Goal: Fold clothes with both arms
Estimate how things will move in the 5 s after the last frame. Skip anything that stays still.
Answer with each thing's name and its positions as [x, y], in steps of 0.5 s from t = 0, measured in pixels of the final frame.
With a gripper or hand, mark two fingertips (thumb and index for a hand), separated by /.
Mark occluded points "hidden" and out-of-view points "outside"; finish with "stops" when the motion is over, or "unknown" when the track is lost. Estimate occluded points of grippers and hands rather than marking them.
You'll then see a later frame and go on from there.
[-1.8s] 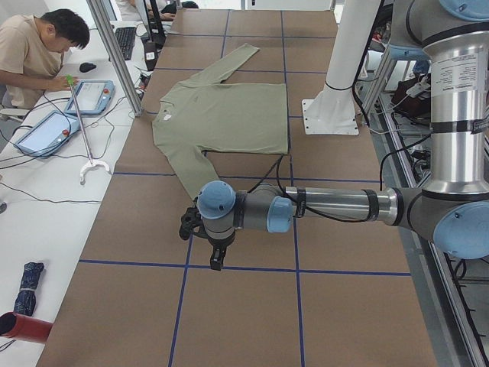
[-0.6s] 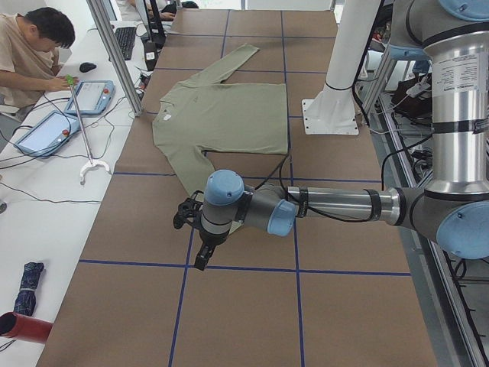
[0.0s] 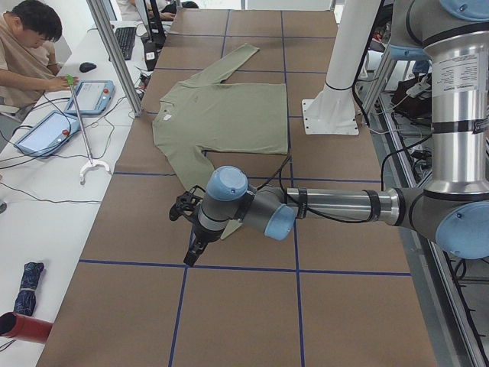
hand on the left: [72, 78]/[77, 81] [65, 74]/[69, 77] [57, 70]/[61, 74] [53, 67]/[57, 72] outside outside outside outside outside outside outside
robot's left gripper: [186, 257]/[202, 235] [169, 237]/[190, 218] [169, 236]/[190, 217] [170, 236]/[191, 218] [170, 237]/[191, 219] stops
robot's right gripper: [240, 0]/outside [238, 9]/[237, 4] [238, 31]/[238, 27] [242, 41]/[242, 37] [245, 45]/[246, 41] [246, 47]/[246, 43] [246, 48]/[246, 44] [246, 48]/[246, 45] [245, 47]/[245, 47] [242, 44]/[242, 44] [231, 39]/[231, 39]

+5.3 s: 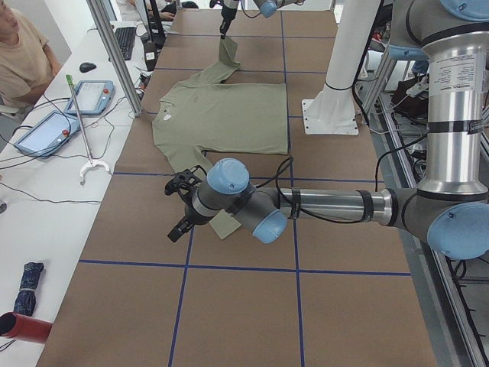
robot's left gripper: [174, 237]/[195, 219] [175, 239]/[195, 220] [176, 242]/[196, 223] [177, 246]/[196, 226] [177, 246]/[196, 226] [174, 242]/[194, 223] [162, 225]/[184, 207] [193, 210]/[211, 194] [214, 218]/[230, 203] [229, 225]/[244, 212] [234, 226]/[249, 214]
robot's right gripper: [217, 41]/[217, 40] [192, 55]/[192, 55] [186, 89]/[186, 89] [188, 101]/[189, 100] [186, 106]/[187, 105] [182, 109]/[190, 100] [173, 84]/[181, 74] [177, 45]/[180, 36] [196, 22]/[196, 15] [212, 16]/[211, 9] [214, 16]/[214, 9]

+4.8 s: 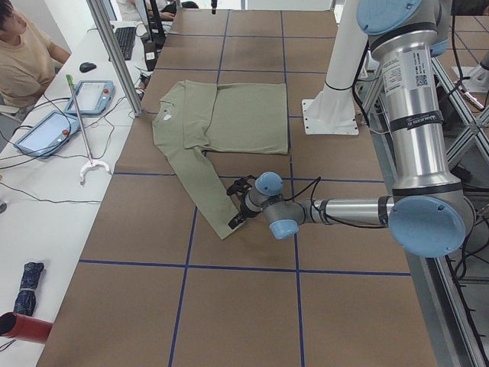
olive green long-sleeve shirt: [212, 131] [212, 131] [212, 130] [212, 128] [213, 125] [215, 121] [217, 118] stops
robot's left gripper: [232, 226]/[247, 214] [236, 226]/[247, 217] [241, 220]/[242, 220] [221, 196]/[221, 196] [184, 146]/[185, 146] [176, 95]/[177, 95] [193, 75]/[193, 74] [211, 75]/[212, 74] [215, 77]/[220, 71] [207, 87]/[216, 76] [197, 107]/[208, 96]
robot's right gripper: [214, 16]/[213, 9] [215, 16]/[214, 9] [214, 16]/[214, 9] [216, 17]/[216, 10] [220, 18]/[219, 11] [221, 17]/[221, 10] [221, 17]/[221, 10] [222, 17]/[221, 10] [221, 17]/[221, 10] [218, 22]/[215, 15] [211, 47]/[208, 39]

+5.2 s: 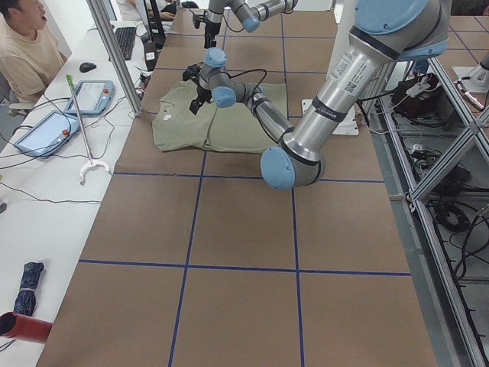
robot's left gripper: [195, 114]/[207, 103] [195, 122]/[209, 111] [196, 127]/[210, 115] [196, 128]/[210, 116] [196, 128]/[210, 116] [196, 128]/[210, 116] [197, 127]/[210, 116] [197, 126]/[211, 115] [197, 126]/[211, 115] [197, 125]/[211, 114] [206, 124]/[216, 109]
robot's right gripper: [209, 59]/[206, 50] [205, 87]/[203, 77] [205, 101]/[204, 92] [208, 105]/[208, 98] [210, 106]/[209, 99] [210, 103]/[210, 102] [208, 98]/[208, 98] [210, 86]/[210, 86] [209, 83]/[209, 83] [204, 83]/[204, 81] [211, 79]/[210, 71]

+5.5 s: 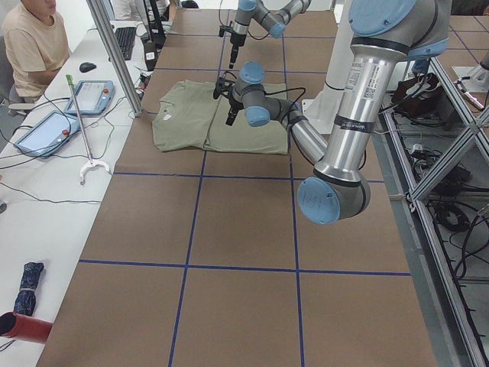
hand on the left: outside outside outside outside [75, 46]/[80, 51] [81, 52]/[87, 57] [88, 57]/[94, 62] [91, 60]/[98, 65] stops
robot's left gripper: [235, 124]/[240, 107] [265, 138]/[265, 123] [282, 154]/[281, 140] [284, 154]/[283, 141] [284, 154]/[282, 142] [283, 151]/[282, 145] [282, 138]/[282, 137] [280, 125]/[280, 124] stops
robot's right gripper: [237, 70]/[239, 64] [264, 73]/[267, 69] [270, 74]/[273, 70] [270, 73]/[273, 70] [269, 73]/[272, 70] [269, 74]/[272, 71] [271, 78]/[275, 75] [277, 83]/[281, 80] [281, 85]/[286, 82] stops

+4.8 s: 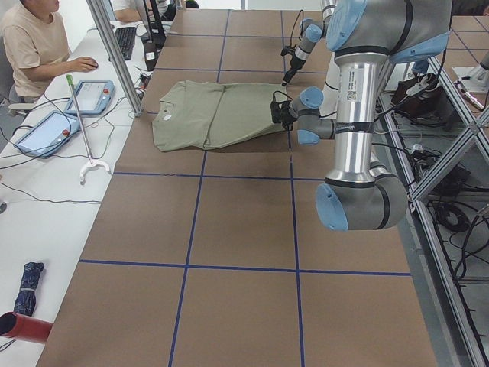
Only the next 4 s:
olive green long-sleeve shirt: [217, 114] [217, 113] [218, 111] [218, 110] [225, 114] [232, 119] [233, 121] [230, 121] [228, 122]
robot's left gripper: [280, 122]/[280, 121] [280, 122]/[280, 121] [281, 120]/[281, 119] [293, 99]/[293, 98] [296, 84]/[296, 83] [259, 100]/[259, 99] [227, 112]/[227, 111] [208, 134]/[208, 133] [202, 145]/[202, 144]
robot's right gripper: [284, 87]/[288, 83] [285, 87]/[287, 85] [282, 85]/[282, 85] [288, 56]/[288, 56] [290, 41]/[290, 41] [262, 55]/[262, 55] [239, 61]/[239, 61] [213, 75]/[213, 74] [204, 77]/[205, 77]

